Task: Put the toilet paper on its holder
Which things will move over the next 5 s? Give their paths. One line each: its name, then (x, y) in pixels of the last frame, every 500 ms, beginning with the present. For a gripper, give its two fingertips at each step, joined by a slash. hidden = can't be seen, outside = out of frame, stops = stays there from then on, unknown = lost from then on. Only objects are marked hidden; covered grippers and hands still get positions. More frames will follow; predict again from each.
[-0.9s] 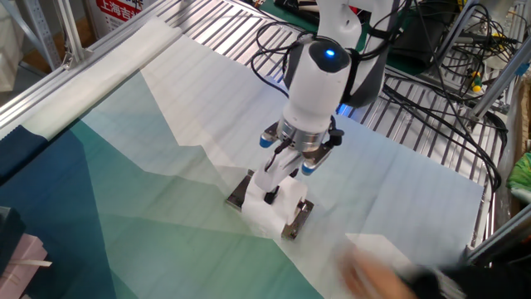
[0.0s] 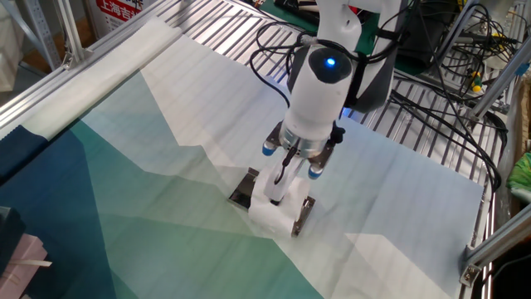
gripper: (287, 184)/(276, 202) (287, 183)/(276, 202) (287, 183)/(276, 202) (289, 179)/(273, 205) (290, 178)/(274, 204) (295, 168)/(280, 196) (295, 163)/(283, 192) (293, 153)/(289, 185) stops

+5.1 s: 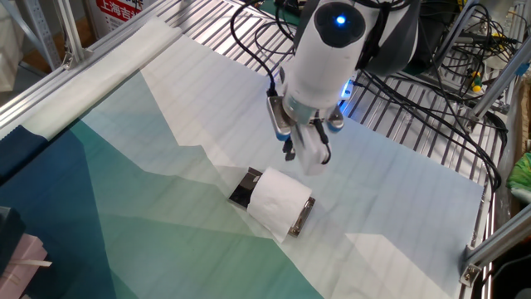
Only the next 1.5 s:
gripper: (293, 151)/(291, 184) (287, 151)/(287, 162) (273, 147)/(273, 147) (249, 142)/(249, 142)

